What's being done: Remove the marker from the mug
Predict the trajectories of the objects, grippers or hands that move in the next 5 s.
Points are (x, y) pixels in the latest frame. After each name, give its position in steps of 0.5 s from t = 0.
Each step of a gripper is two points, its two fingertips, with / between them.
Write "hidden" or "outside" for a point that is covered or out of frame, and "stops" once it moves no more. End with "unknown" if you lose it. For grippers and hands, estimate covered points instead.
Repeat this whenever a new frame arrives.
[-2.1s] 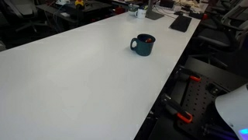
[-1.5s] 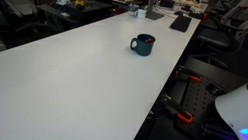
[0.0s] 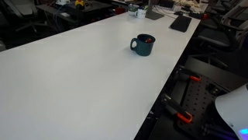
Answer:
gripper: (154, 4)/outside (149, 2)/outside (149, 8)/outside (149, 28)/(132, 26) (148, 34)/(131, 32) (149, 36)/(133, 35) (153, 38)/(136, 37) (153, 42)/(139, 41) (147, 46)/(141, 46) (147, 47)/(140, 47) (151, 45)/(136, 45)

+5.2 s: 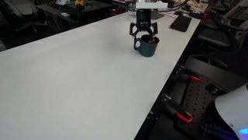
gripper: (151, 43)/(136, 43) (150, 35)/(135, 36) (152, 36)/(137, 38) (156, 36)/(142, 37) (157, 39)/(145, 40) (155, 42)/(144, 43) (158, 41)/(144, 41) (162, 39)/(146, 38) (164, 39)/(148, 38) (163, 38)/(148, 37) (162, 39)/(147, 37)

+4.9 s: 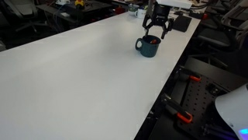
gripper: (162, 39)/(147, 37) (162, 39)/(147, 38) (161, 40)/(147, 39) (160, 40)/(146, 39) (158, 41)/(147, 40) (160, 39)/(145, 38) (158, 38)/(143, 36) (153, 40)/(141, 39) (152, 40)/(140, 39) stops

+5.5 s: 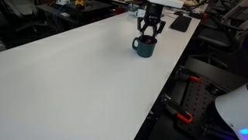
marker with orange cap: (145, 45) (145, 45) (145, 45) (145, 45) (145, 45) (144, 41) (140, 31) (132, 20) (113, 24) (113, 37) (112, 50)
gripper: (152, 41)/(142, 40) (152, 42)/(144, 40) (152, 42)/(144, 41) (149, 45)/(146, 44) (149, 45)/(146, 44) (148, 42)/(145, 42) (147, 31)/(144, 31) (135, 19)/(132, 19) (118, 25)/(114, 25) (113, 49)/(110, 49) (115, 54)/(112, 54)

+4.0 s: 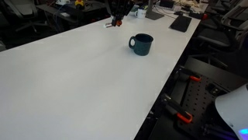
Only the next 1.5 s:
marker with orange cap: (113, 24) (113, 37) (112, 50) (112, 60)
gripper: (118, 25)/(114, 25) (113, 49)/(110, 49) (115, 54)/(112, 54) (120, 60)/(112, 61)

